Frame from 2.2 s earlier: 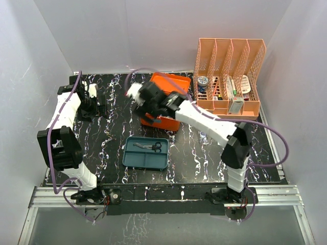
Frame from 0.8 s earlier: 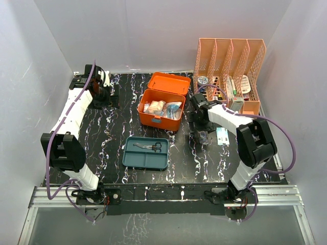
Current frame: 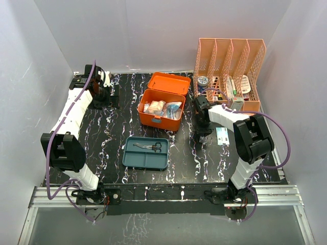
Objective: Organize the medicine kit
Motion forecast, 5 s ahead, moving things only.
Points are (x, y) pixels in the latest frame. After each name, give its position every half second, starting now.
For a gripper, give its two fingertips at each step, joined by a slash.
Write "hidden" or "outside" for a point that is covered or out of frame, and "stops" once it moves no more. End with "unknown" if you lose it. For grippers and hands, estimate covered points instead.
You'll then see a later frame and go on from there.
small clear plastic bag: (203, 137) (183, 136) (163, 134) (143, 135) (141, 150) (140, 159) (138, 160) stops
robot's left gripper: (102, 109)/(120, 108) (102, 109)/(120, 108) (101, 116)/(118, 115) (90, 125)/(107, 120) (92, 125)/(109, 121) (92, 127)/(109, 123) stops
robot's right gripper: (201, 136)/(204, 135) (200, 121)/(203, 121) (157, 108)/(159, 107) (135, 134)/(137, 132) (136, 158)/(138, 155) (135, 160)/(136, 157) (136, 163)/(137, 159) (134, 162)/(137, 154) (142, 112)/(151, 104) (212, 108)/(225, 107) (218, 127)/(231, 128)

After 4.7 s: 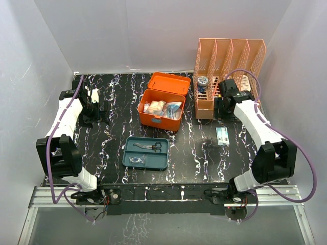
white and blue flat packet: (222, 136) (222, 136) (222, 136) (222, 136) (222, 136) (204, 137) (175, 139) (155, 147) (155, 159) stops
robot's right gripper: (218, 121)/(231, 121) (218, 131)/(231, 133) (216, 134)/(228, 135) (216, 135)/(226, 136) (219, 136)/(223, 136) (219, 124)/(221, 124) (172, 108)/(173, 107) (155, 146)/(155, 145) (156, 158)/(156, 157) (155, 160)/(155, 159) (155, 162)/(157, 156)

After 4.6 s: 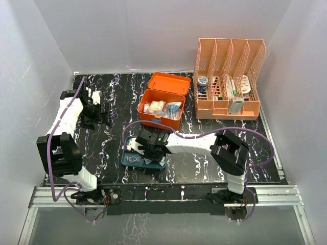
robot's left gripper: (94, 129)/(111, 126) (95, 129)/(111, 127) (96, 128)/(113, 128) (99, 128)/(115, 129) (99, 131)/(115, 132) (100, 131)/(115, 133) (121, 127)/(132, 138) (132, 142)/(133, 146) (135, 145)/(135, 147) (135, 152)/(135, 153) (136, 155)/(136, 156)
robot's right gripper: (155, 160)/(155, 159) (155, 162)/(157, 155) (147, 151)/(151, 141) (155, 157)/(157, 153) (157, 164)/(158, 161) (157, 164)/(160, 158) (156, 113)/(170, 102) (180, 101)/(196, 96) (179, 104)/(195, 99) stops

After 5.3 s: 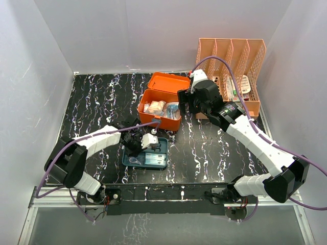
small clear plastic bag: (135, 160) (137, 162) (137, 164) (137, 164) (137, 163) (139, 162) (140, 161) (136, 154) (128, 154) (121, 155) (116, 157)
white and blue flat packet: (155, 159) (157, 160) (157, 161) (157, 161) (157, 161) (159, 161) (160, 160) (157, 154) (151, 152) (145, 152) (140, 152)
teal divided tray: (145, 153) (147, 154) (147, 155) (147, 155) (147, 155) (148, 155) (150, 154) (145, 147) (139, 146) (132, 146) (127, 148)
black-handled scissors: (148, 146) (149, 148) (150, 149) (150, 149) (150, 149) (151, 149) (152, 148) (148, 141) (141, 140) (134, 140) (129, 141)
robot's left gripper: (137, 156)/(137, 156) (139, 157)/(139, 158) (139, 160)/(139, 160) (139, 152)/(139, 155) (142, 152)/(141, 156) (143, 155)/(143, 156) (145, 155)/(145, 155) (140, 148)/(140, 149) (133, 146)/(133, 147) (125, 148)/(125, 149) (120, 149)/(120, 149)
robot's right gripper: (179, 106)/(196, 101) (180, 107)/(197, 102) (181, 108)/(198, 103) (181, 109)/(198, 105) (181, 109)/(198, 105) (183, 109)/(200, 105) (187, 109)/(205, 105) (188, 110)/(206, 106) (184, 111)/(201, 110) (176, 110)/(186, 110) (180, 115)/(181, 115)

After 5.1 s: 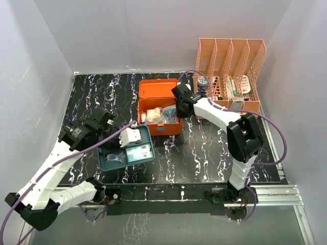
small clear plastic bag: (115, 158) (114, 157) (118, 152) (126, 143) (135, 141) (144, 140) (151, 138) (150, 137) (151, 133) (150, 135) (150, 137)
white and blue flat packet: (139, 153) (138, 153) (142, 148) (149, 138) (158, 138) (166, 137) (173, 136) (173, 135) (172, 129) (172, 131) (172, 134)
teal divided tray: (126, 148) (125, 148) (129, 143) (137, 133) (145, 132) (154, 130) (161, 129) (161, 128) (161, 123) (161, 125) (160, 127)
black-handled scissors: (128, 141) (127, 141) (131, 137) (139, 127) (147, 126) (156, 125) (163, 125) (163, 123) (162, 119) (161, 120) (161, 122)
orange medicine box with hinged lid: (160, 108) (162, 118) (160, 122) stops
robot's left gripper: (119, 149)/(119, 150) (118, 149)/(118, 150) (121, 145)/(121, 145) (131, 132)/(131, 133) (145, 122)/(145, 122) (155, 120)/(155, 120) (156, 130)/(156, 131) (155, 129)/(155, 129) (155, 124)/(155, 125) (154, 125)/(154, 126) (154, 130)/(154, 130)
robot's right gripper: (180, 117)/(181, 117) (183, 128)/(184, 128) (176, 137)/(187, 136) (182, 116)/(198, 118) (194, 124)/(209, 127) (196, 125)/(214, 130) (198, 124)/(218, 129) stops

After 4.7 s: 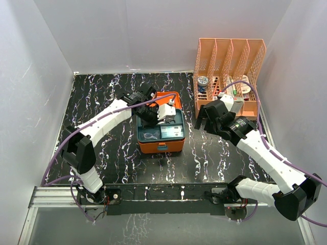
robot's left gripper: (154, 127)/(154, 127) (155, 130)/(155, 131) (154, 130)/(154, 132) (152, 118)/(155, 130) (126, 83)/(140, 91) (125, 92)/(137, 89) (134, 97)/(142, 91) (138, 96)/(145, 89) (147, 101)/(153, 93) (148, 99)/(153, 91) (150, 94)/(154, 86)
robot's right gripper: (198, 124)/(218, 129) (198, 124)/(218, 129) (198, 124)/(218, 129) (196, 123)/(216, 127) (177, 92)/(194, 92) (177, 87)/(192, 89) (176, 89)/(189, 92) (173, 90)/(185, 93) (170, 95)/(181, 100) (168, 97)/(178, 103) (169, 88)/(177, 93)

